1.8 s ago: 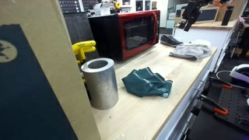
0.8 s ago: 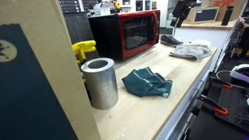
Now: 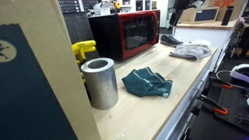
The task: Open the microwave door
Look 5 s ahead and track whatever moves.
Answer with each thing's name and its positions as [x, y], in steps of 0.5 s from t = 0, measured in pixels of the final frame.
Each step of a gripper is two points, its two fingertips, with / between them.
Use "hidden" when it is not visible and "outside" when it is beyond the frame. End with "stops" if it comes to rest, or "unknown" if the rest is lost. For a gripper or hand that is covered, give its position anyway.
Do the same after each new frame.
red microwave door: [139, 33] [139, 33] [139, 33] [139, 33] [139, 33] [139, 33] [139, 33] [139, 33] [141, 33] [143, 33] [144, 33]
gripper: [174, 26]/[170, 30] [168, 23]/[164, 28] [164, 24]/[159, 29] [158, 25]/[153, 28] [154, 26]/[152, 27] [154, 26]/[153, 27] [155, 26]/[153, 27] [155, 26]/[153, 27] [155, 26]/[153, 27] [164, 26]/[162, 27] [183, 35]/[179, 39]

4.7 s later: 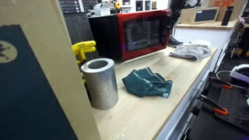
red microwave door: [144, 33] [144, 33] [144, 33] [145, 33] [145, 33] [145, 33] [145, 33] [145, 33] [146, 34] [149, 34] [152, 34]
gripper: [170, 29]/[168, 30] [187, 31]/[182, 36] [189, 11]/[186, 16] [180, 4]/[175, 6] [167, 4]/[158, 4] [155, 12]/[149, 12] [151, 16]/[150, 16] [151, 17]/[151, 17] [154, 18]/[154, 18] [158, 17]/[158, 17] [160, 18]/[160, 18]

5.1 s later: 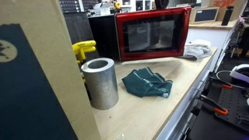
red microwave door: [153, 34] [157, 35] [159, 36] [160, 38] [160, 40] stops
gripper: [160, 18]/[160, 18] [160, 19]/[160, 19] [160, 18]/[160, 18] [157, 18]/[157, 17] [153, 16]/[153, 16] [153, 15]/[153, 15] [154, 16]/[154, 16] [160, 19]/[160, 19] [155, 25]/[155, 25] [156, 22]/[155, 23] [163, 13]/[159, 13]

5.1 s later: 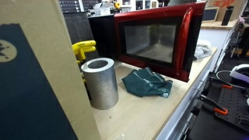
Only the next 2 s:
gripper: [164, 11]/[160, 11] [171, 4]/[165, 4] outside outside outside

